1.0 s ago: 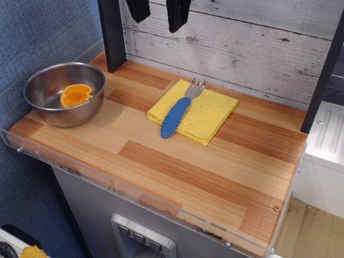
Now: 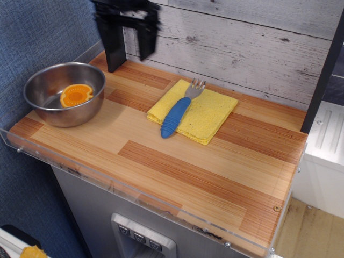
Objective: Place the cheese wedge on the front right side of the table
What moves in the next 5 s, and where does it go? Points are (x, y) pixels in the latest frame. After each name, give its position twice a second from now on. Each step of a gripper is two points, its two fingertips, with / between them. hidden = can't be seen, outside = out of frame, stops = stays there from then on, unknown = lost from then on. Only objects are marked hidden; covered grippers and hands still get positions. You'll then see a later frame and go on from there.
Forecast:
orange toy cheese piece: (76, 97) (76, 97) (76, 97) (76, 97) (76, 97) (80, 93) (83, 89) (85, 86) (86, 66) (97, 39) (140, 67)
stainless steel bowl: (65, 94) (65, 94) (65, 94) (65, 94) (65, 94) (67, 92) (69, 91) (72, 88) stops
black robot gripper: (112, 52)/(145, 59) (78, 56)/(110, 61) (55, 64)/(86, 71) (46, 81)/(75, 89) (47, 95)/(76, 102) (56, 101)/(83, 103) (66, 108)/(90, 105) (66, 108)/(84, 107) (67, 91)/(83, 93) (77, 71)/(95, 72) (116, 107)/(139, 110)

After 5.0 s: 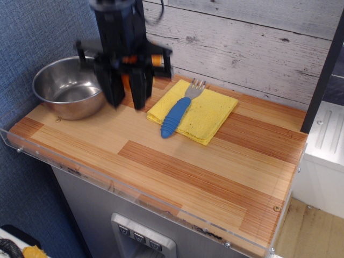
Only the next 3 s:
orange toy cheese piece: (140, 67) (183, 135) (236, 182) (241, 180) (231, 177) (212, 164) (212, 164)
black robot gripper: (116, 107)/(139, 110) (163, 168)/(190, 172) (219, 211)/(246, 219) (226, 210)/(251, 213) (220, 212)/(254, 216) (213, 211)/(262, 219) (214, 211)/(263, 219)

